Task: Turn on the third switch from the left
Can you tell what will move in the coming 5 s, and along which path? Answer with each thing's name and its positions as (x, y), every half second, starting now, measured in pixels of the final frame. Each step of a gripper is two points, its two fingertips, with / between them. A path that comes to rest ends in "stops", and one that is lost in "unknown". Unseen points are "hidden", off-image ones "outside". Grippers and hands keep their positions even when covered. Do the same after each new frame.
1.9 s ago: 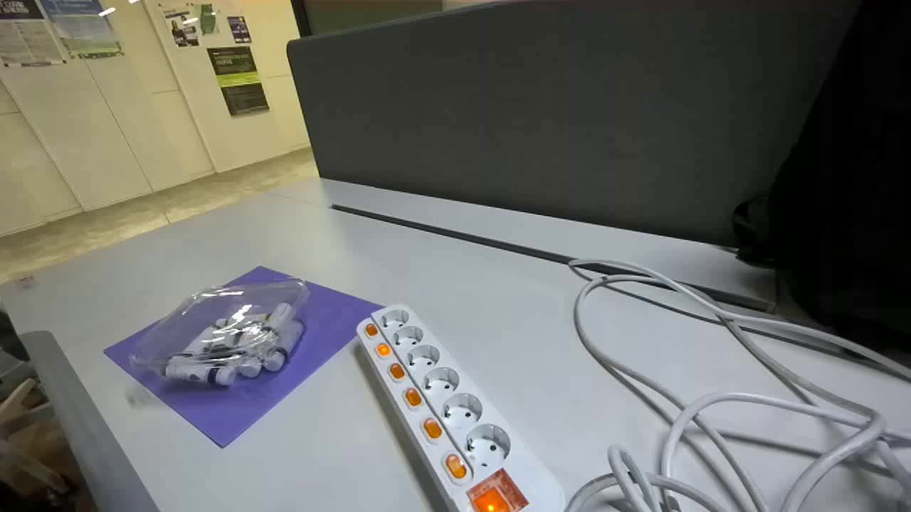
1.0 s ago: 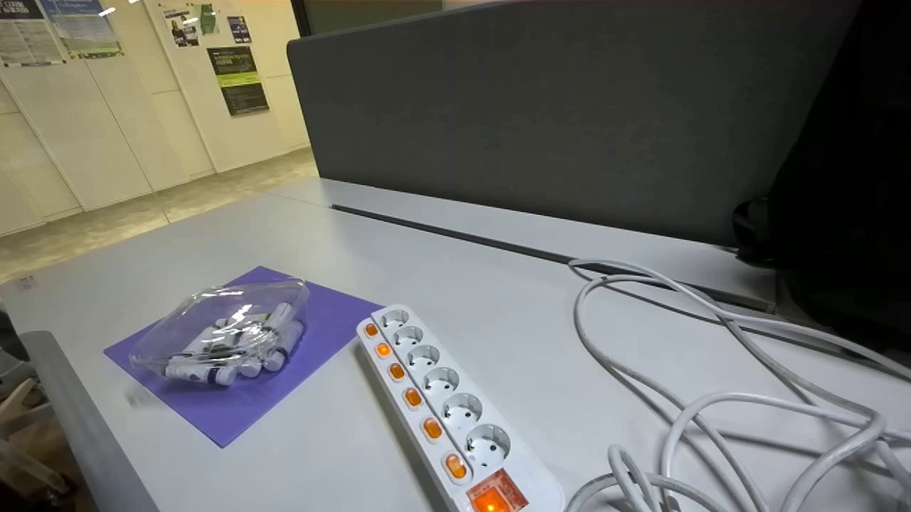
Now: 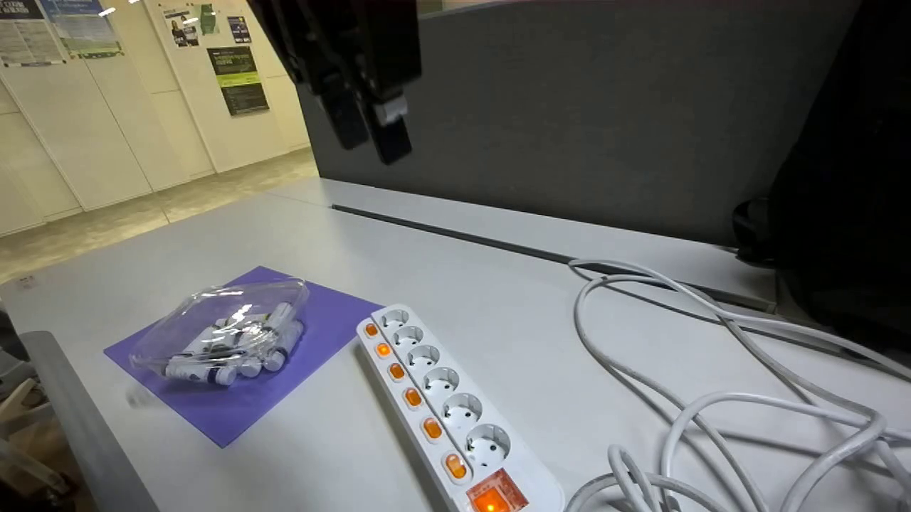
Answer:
gripper: (397, 150)/(355, 140) (420, 280)/(416, 277) (429, 326)/(429, 326) (413, 343)/(412, 342) (387, 366)/(387, 366) (388, 368)/(387, 368) (388, 371)/(387, 370) (390, 378)/(390, 378) (398, 380)/(397, 380) (394, 372)/(393, 372) (389, 367)/(389, 367)

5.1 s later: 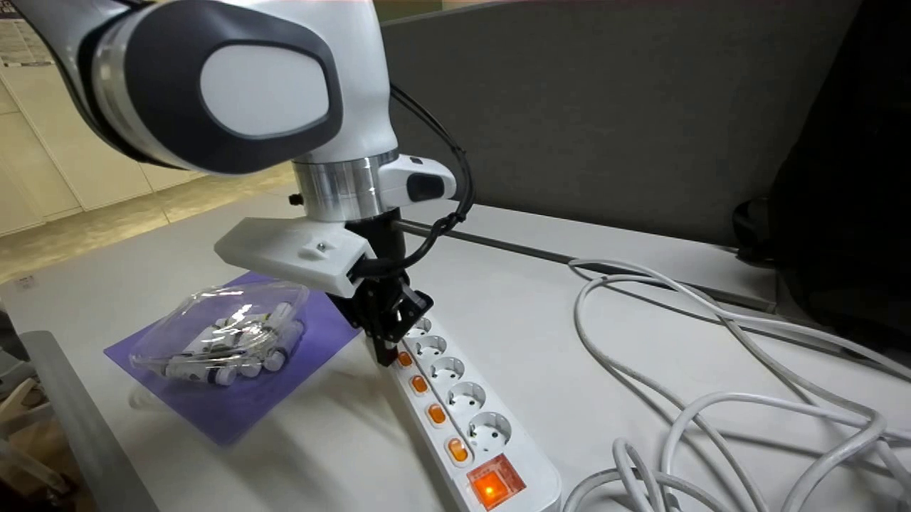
gripper: (390, 360)/(389, 360) (390, 349)/(390, 348) (400, 338)/(400, 338) (402, 344)/(401, 343) (401, 360)/(400, 359) (406, 368)/(405, 368) (402, 365)/(401, 365) (394, 358)/(393, 358) (390, 354)/(389, 354) (391, 354)/(390, 354) (401, 350)/(400, 349)

